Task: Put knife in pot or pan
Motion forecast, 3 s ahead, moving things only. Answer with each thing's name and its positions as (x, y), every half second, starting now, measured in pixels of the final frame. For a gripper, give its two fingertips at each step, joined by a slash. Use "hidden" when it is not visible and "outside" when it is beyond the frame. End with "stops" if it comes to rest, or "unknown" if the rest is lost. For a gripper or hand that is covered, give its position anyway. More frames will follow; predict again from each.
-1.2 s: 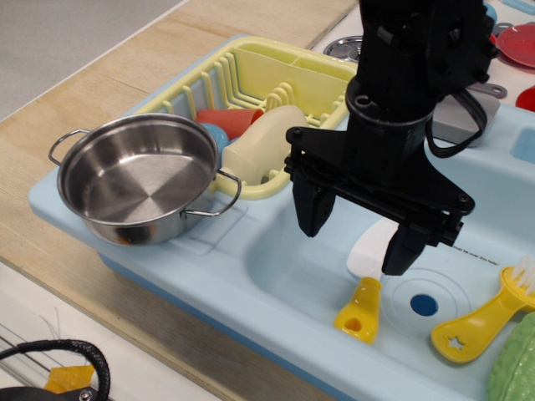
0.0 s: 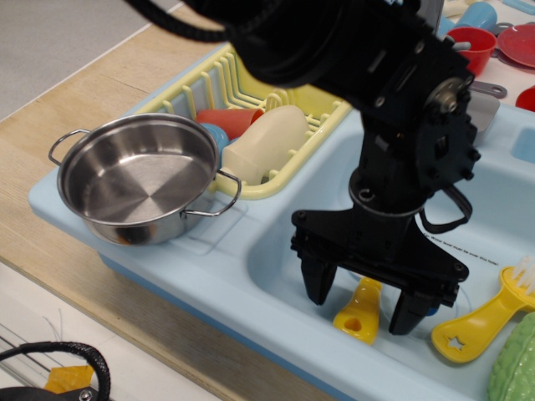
toy knife with yellow handle and white blade: (369, 277) (368, 274) (365, 223) (352, 155) (300, 65) (219, 99) (170, 119)
black robot gripper: (318, 303)/(398, 333) (329, 310)/(382, 328) (329, 261)/(377, 278) (315, 193)/(366, 210) (262, 99)/(314, 118) (177, 135)/(229, 152) (128, 156)/(176, 170)

